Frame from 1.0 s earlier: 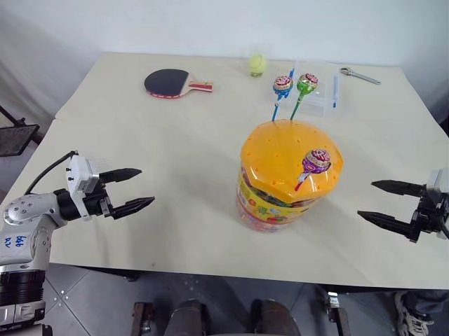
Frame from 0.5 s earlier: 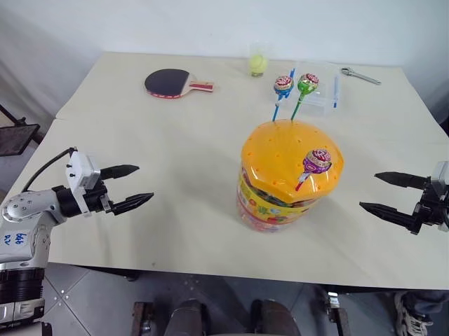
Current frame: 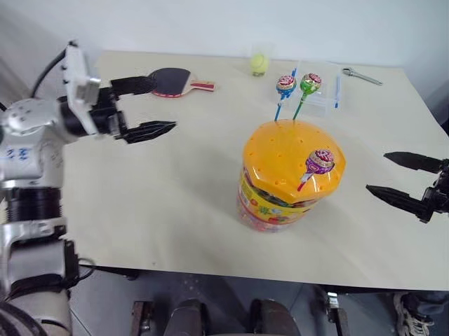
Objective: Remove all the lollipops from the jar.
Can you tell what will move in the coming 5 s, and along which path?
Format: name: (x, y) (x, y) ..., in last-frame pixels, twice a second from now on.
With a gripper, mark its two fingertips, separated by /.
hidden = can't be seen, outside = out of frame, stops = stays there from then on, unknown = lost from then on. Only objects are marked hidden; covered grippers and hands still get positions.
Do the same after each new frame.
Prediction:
blue lollipop: (284, 95) (286, 95) (288, 94) (291, 87) (259, 102) (204, 136) (149, 171) hidden hidden hidden hidden
green lollipop: (307, 93) (309, 93) (311, 92) (311, 90) (312, 90) (313, 90) (314, 90) (316, 90) (316, 90) (316, 90) (313, 37)
purple lollipop: (316, 167) (319, 168) (321, 169) (309, 162) (304, 160) (306, 160) (308, 161) (311, 161) (311, 161) (311, 161) (306, 160)
left gripper: (159, 83)/(176, 124) (244, 81)/(249, 120) (282, 83)/(286, 117) (291, 94)/(296, 105) (261, 107)/(265, 111) (204, 133)/(210, 137) (147, 159)/(154, 163) (167, 129)/(186, 145) (235, 110)/(249, 128) (303, 92)/(311, 110) (320, 32)/(325, 41)
right gripper: (383, 155)/(366, 186) (375, 165)/(363, 204) (384, 162)/(368, 204) (394, 147)/(376, 192) (395, 139)/(377, 182) (390, 134)/(374, 176) (385, 129)/(370, 169) (391, 130)/(374, 170) (401, 133)/(380, 173) (411, 136)/(387, 176) (419, 129)/(395, 173)

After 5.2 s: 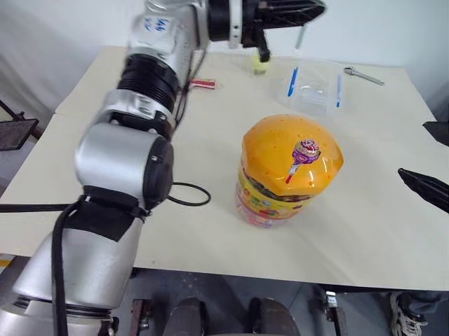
green lollipop: (311, 11) (154, 108) (87, 165) (81, 177) (82, 178) (82, 178) (82, 178) (82, 178) (81, 178) (80, 179) (79, 181)
purple lollipop: (303, 159) (309, 159) (309, 160) (307, 160) (308, 159) (315, 153) (357, 126) (398, 99) (401, 133) (380, 146) (359, 160)
left gripper: (322, 4)/(326, 8) (159, 107)/(163, 111) (94, 156)/(99, 160) (107, 132)/(120, 145) (150, 95)/(164, 127) (177, 104)/(175, 147) (172, 111)/(169, 155) (167, 118)/(163, 163) (166, 123)/(161, 168) (167, 129)/(165, 170) (169, 134)/(169, 172)
right gripper: (422, 125)/(398, 171) (399, 127)/(382, 173) (386, 128)/(372, 171) (381, 130)/(366, 173) (358, 134)/(343, 184) (324, 138)/(309, 195) (349, 116)/(340, 151) (375, 94)/(371, 107) (385, 133)/(380, 140) (386, 151)/(373, 166) (387, 169)/(366, 192)

